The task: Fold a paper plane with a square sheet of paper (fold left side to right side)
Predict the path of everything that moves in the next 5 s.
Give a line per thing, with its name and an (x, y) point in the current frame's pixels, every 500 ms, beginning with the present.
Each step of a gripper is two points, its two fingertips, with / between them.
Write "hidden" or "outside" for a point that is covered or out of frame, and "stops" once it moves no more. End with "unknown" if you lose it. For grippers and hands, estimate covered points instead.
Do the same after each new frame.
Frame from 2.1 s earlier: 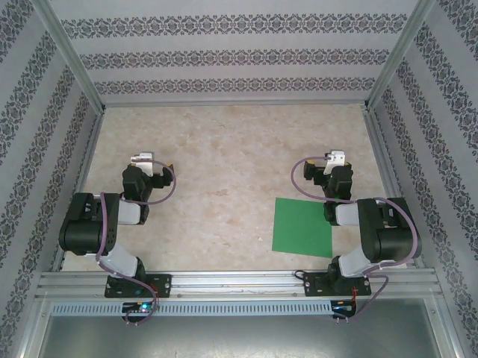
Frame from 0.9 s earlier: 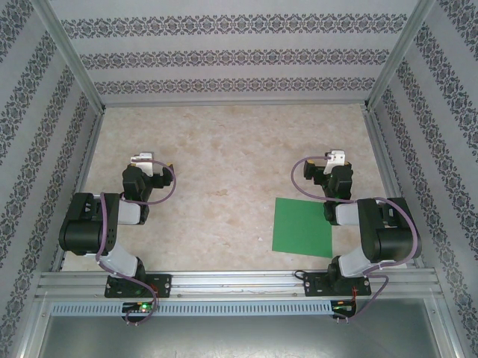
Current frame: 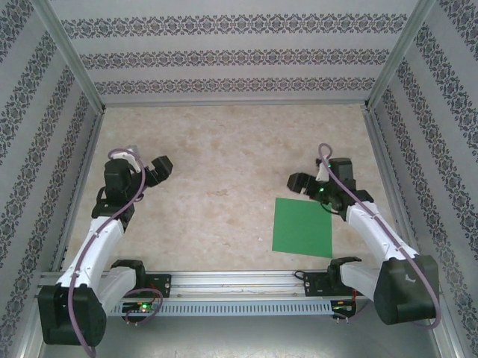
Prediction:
green square paper sheet: (302, 227) (302, 227) (276, 214) (252, 204) (251, 204) (251, 204) (251, 203) (250, 202) (249, 201) (251, 193) (252, 185)
robot's left gripper: (147, 169)/(168, 160) (170, 191)/(190, 182) (167, 193)/(187, 183) (167, 192)/(187, 184) (196, 199)/(206, 195) (228, 208)/(235, 207) (230, 212)/(236, 211) (232, 211)/(237, 210) (232, 211)/(237, 209) (229, 207)/(238, 204) (198, 184)/(210, 180)
robot's right gripper: (290, 181)/(307, 188) (270, 218)/(287, 223) (246, 209)/(262, 212) (220, 198)/(236, 201) (244, 176)/(267, 179) (255, 187)/(279, 186) (253, 188)/(277, 186) (250, 190)/(273, 188) (247, 200)/(263, 197) (247, 201)/(255, 200) (247, 187)/(252, 187)

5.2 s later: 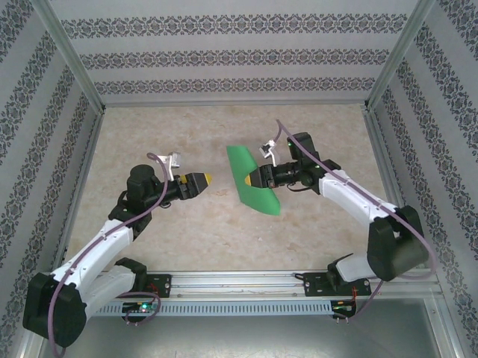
green square paper sheet: (252, 182) (242, 177) (235, 178) (237, 189) (235, 208) (236, 206) (238, 205) (243, 204) stops
robot's left gripper: (199, 178)/(210, 177) (214, 167)/(220, 171) (220, 170)/(220, 170) (223, 183)/(223, 183) (220, 203)/(220, 203) (220, 202)/(221, 202) (220, 195)/(224, 192) (231, 194)/(239, 190) (239, 193)/(243, 191) (240, 195)/(241, 195) (239, 196)/(241, 195)
robot's right gripper: (245, 182)/(249, 182) (239, 180)/(239, 178) (237, 175)/(240, 173) (256, 174)/(268, 174) (257, 193)/(259, 194) (259, 204)/(259, 204) (259, 203)/(259, 203) (258, 203)/(258, 203) (257, 203)/(257, 203) (256, 203)/(256, 203) (257, 199)/(261, 200)

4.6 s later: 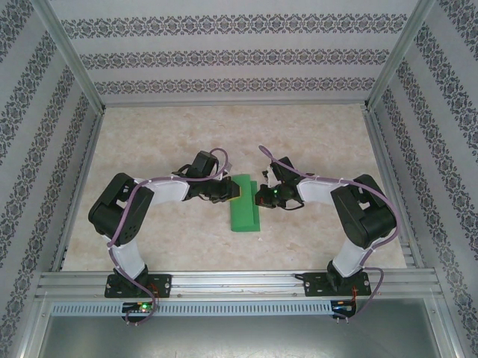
robot's left gripper: (239, 196)/(241, 195) (239, 196)/(241, 195) (239, 196)/(241, 195) (239, 196)/(241, 195) (231, 192)/(238, 190) (230, 204)/(240, 202) (232, 204)/(239, 203) stops
robot's right gripper: (256, 203)/(256, 203) (258, 196)/(264, 198) (247, 195)/(254, 199) (245, 197)/(247, 199) (250, 201)/(250, 201) (252, 201)/(252, 201) (252, 200)/(255, 201) (269, 191)/(276, 193) (273, 194)/(280, 196) stops

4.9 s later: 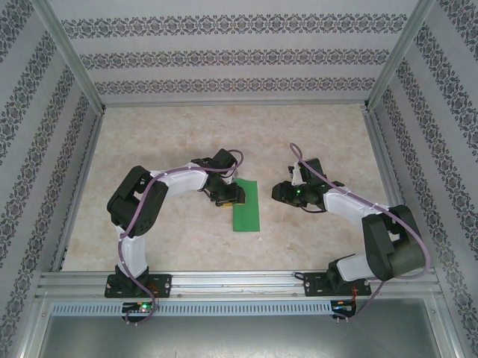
robot's left gripper: (232, 206)/(242, 205) (232, 206)/(242, 205) (232, 206)/(242, 205) (232, 205)/(242, 204) (230, 198)/(241, 197) (244, 201)/(247, 201) (240, 207)/(242, 206) (230, 207)/(231, 206) (235, 202)/(235, 201) (241, 208)/(241, 208) (240, 208)/(241, 208)
robot's right gripper: (273, 195)/(280, 197) (271, 196)/(278, 198) (252, 206)/(252, 206) stops

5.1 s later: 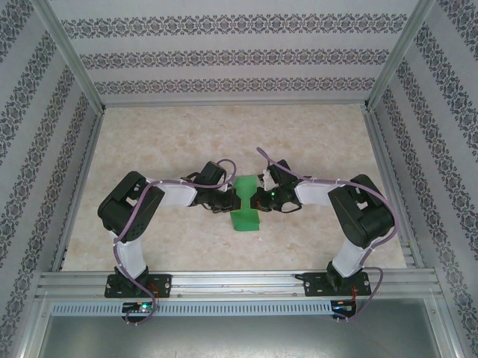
robot's left gripper: (240, 208)/(241, 208) (240, 208)/(241, 208) (240, 209)/(241, 208) (235, 216)/(236, 216) (233, 216)/(233, 215) (240, 214)/(240, 214) (239, 218)/(239, 218) (237, 228)/(238, 228) (234, 235)/(234, 235) (240, 212)/(240, 212) (240, 215)/(240, 215)
robot's right gripper: (251, 207)/(251, 207) (242, 199)/(242, 199) stops

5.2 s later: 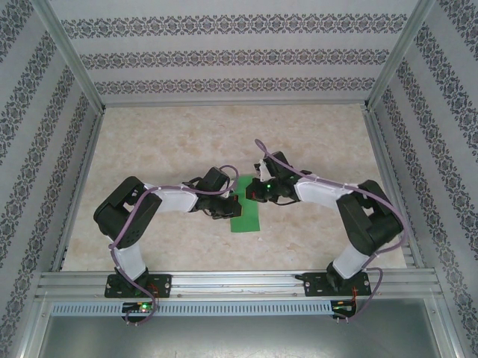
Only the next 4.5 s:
robot's left gripper: (240, 215)/(240, 215) (241, 215)/(241, 215) (242, 205)/(242, 205) (239, 200)/(239, 200) (237, 200)/(237, 200) (234, 189)/(234, 189) (232, 177)/(232, 177) (227, 165)/(227, 165) (232, 188)/(232, 188) (234, 197)/(234, 197)
robot's right gripper: (247, 196)/(247, 196) (247, 222)/(247, 222) (247, 223)/(247, 223) (247, 223)/(247, 223) (247, 223)/(247, 223) (246, 220)/(246, 220) stops

